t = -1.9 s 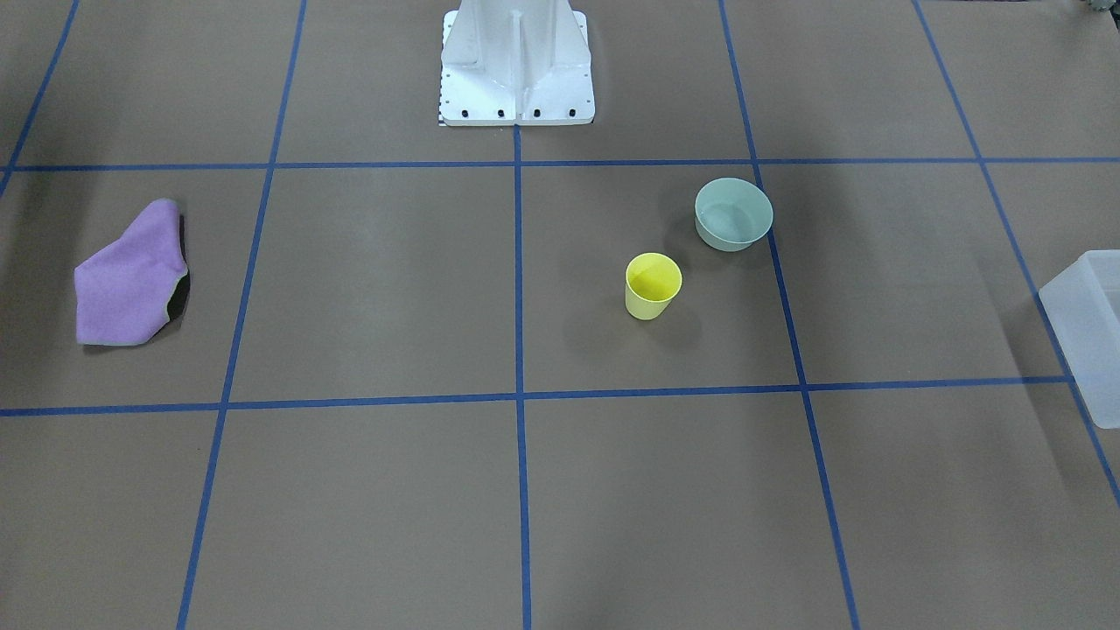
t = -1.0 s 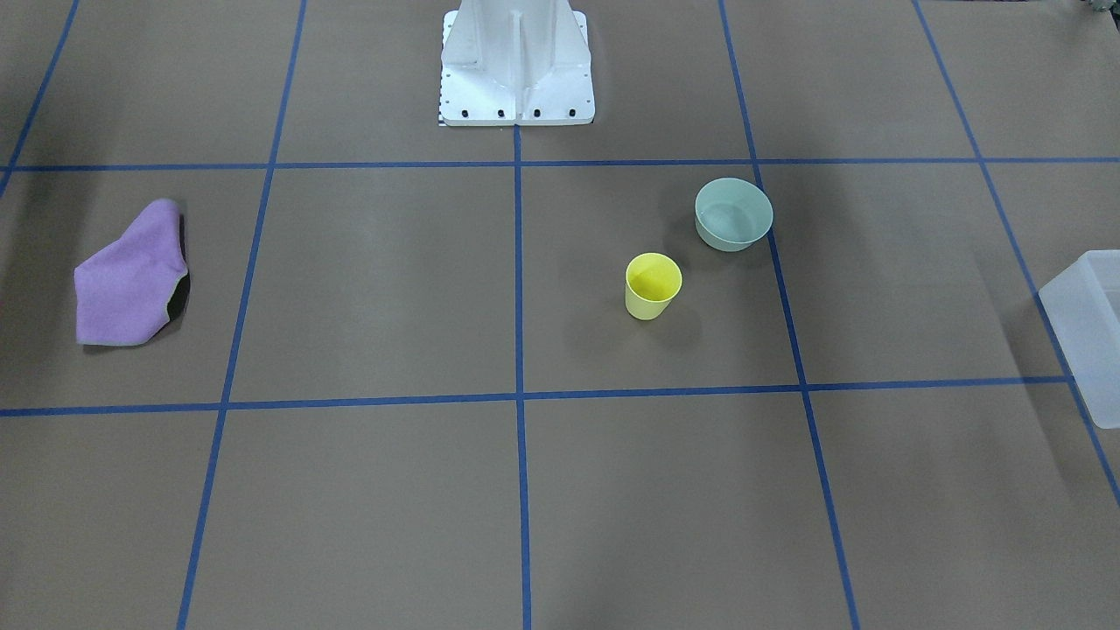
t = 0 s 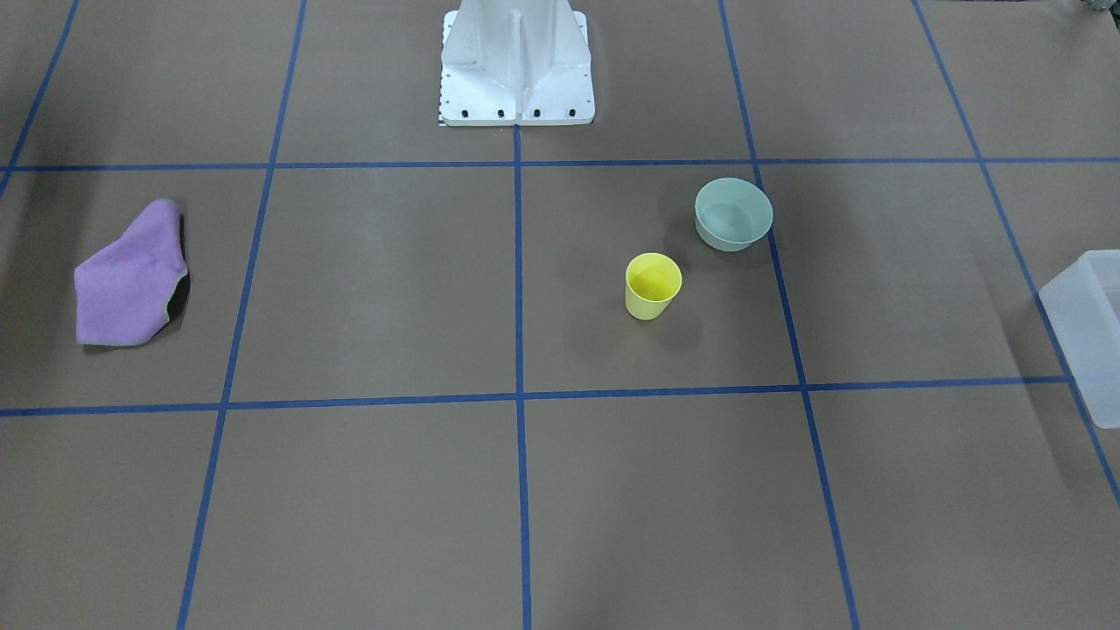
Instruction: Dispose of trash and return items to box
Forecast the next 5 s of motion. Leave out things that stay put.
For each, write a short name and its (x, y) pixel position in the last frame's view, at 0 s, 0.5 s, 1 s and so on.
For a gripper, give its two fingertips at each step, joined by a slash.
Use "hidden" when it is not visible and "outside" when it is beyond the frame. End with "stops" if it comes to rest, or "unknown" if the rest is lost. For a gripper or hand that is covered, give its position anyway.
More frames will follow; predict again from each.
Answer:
pale green bowl: (733, 214) (733, 214) (733, 214) (733, 214) (733, 214) (734, 212) (740, 199) (747, 186) (825, 192) (1015, 227) (1113, 245)
robot's left gripper: outside outside (1000, 227)/(946, 241) (845, 211)/(796, 225) (793, 198)/(746, 210) (783, 199)/(736, 211) (767, 206)/(739, 213) (759, 195)/(758, 195) (819, 172)/(818, 172) (1030, 214)/(1029, 215) outside

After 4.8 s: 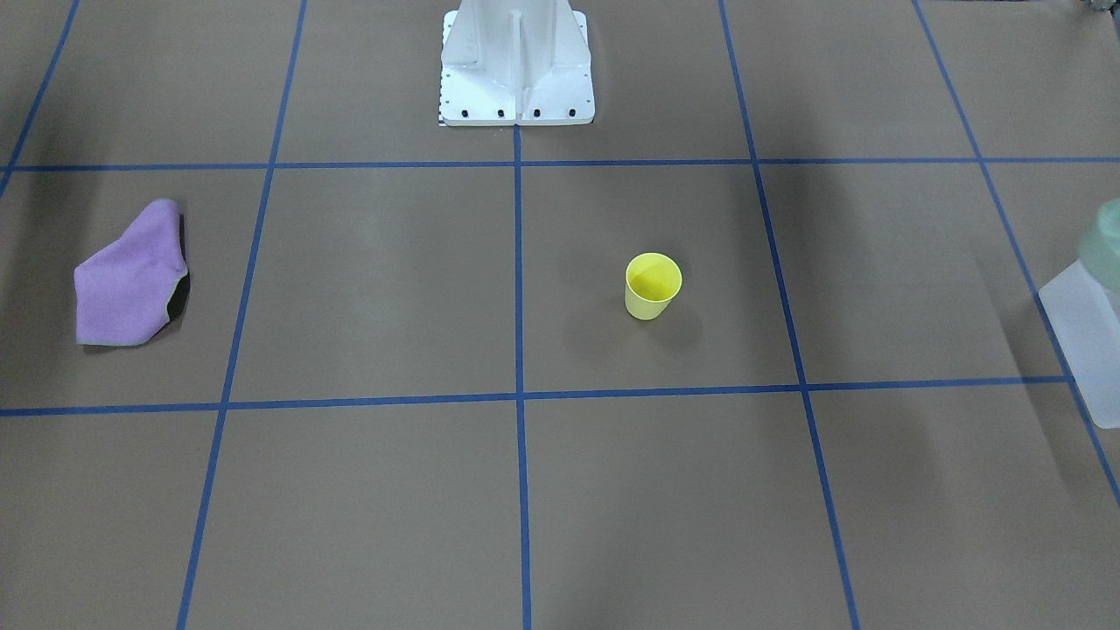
robot's left gripper: outside outside outside outside outside outside outside outside (1032, 268)/(970, 283) (799, 258)/(742, 274) (756, 253)/(700, 270)
robot's right gripper: outside outside outside outside outside outside outside outside outside outside (41, 229)/outside

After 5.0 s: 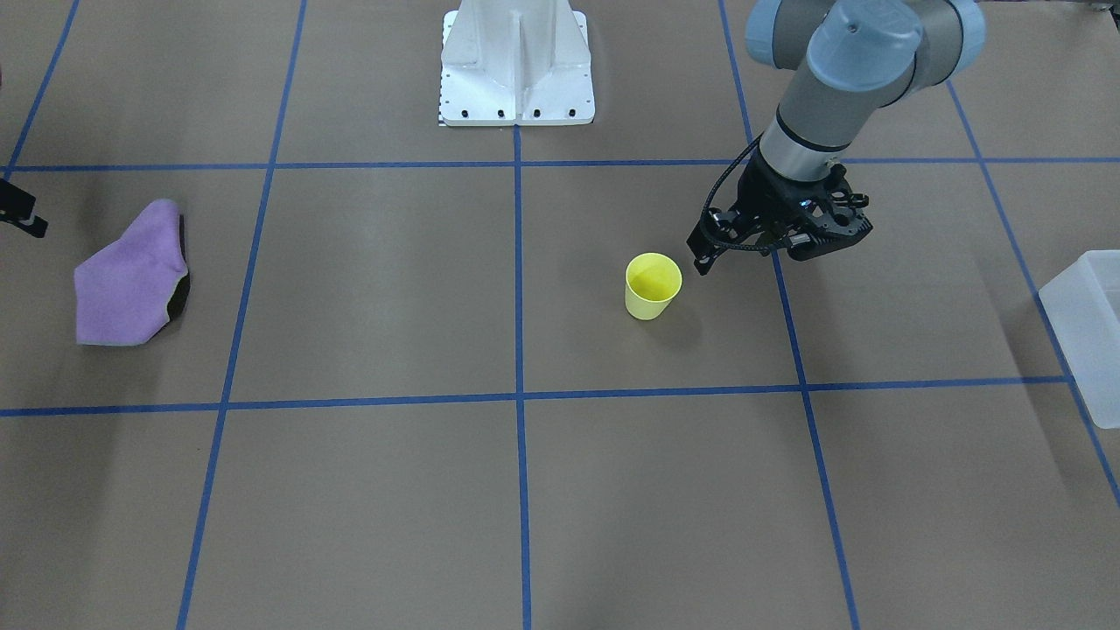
yellow cup: (651, 285) (651, 285) (651, 285) (651, 285) (651, 285) (651, 285) (651, 285) (651, 285) (649, 286) (647, 289) (771, 302)
purple cloth: (133, 280) (133, 280) (133, 280) (131, 282) (127, 284) (95, 285) (46, 284) (21, 283) hidden hidden hidden
robot's left gripper: (756, 253)/(699, 270) (756, 253)/(699, 270) (758, 254)/(702, 270) (760, 254)/(703, 270) (759, 258)/(703, 275) (743, 262)/(688, 279) (715, 254)/(662, 270) (699, 265)/(653, 280) (675, 284)/(663, 289) (667, 279)/(666, 279) (719, 287)/(718, 288)
robot's right gripper: (47, 230)/outside (100, 262)/(36, 270) (124, 275)/(61, 284) (128, 282)/(90, 289) (106, 281)/(104, 282) (64, 268)/(62, 269) outside outside outside outside outside

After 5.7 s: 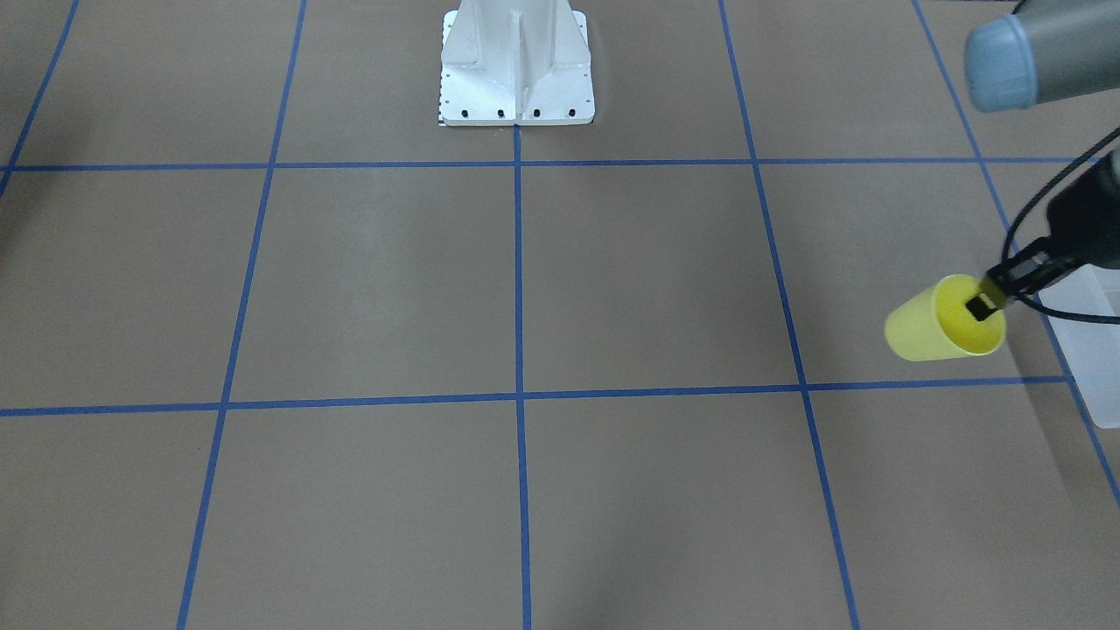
robot's left gripper: (970, 313)/(968, 313) outside outside outside outside outside outside outside outside outside outside

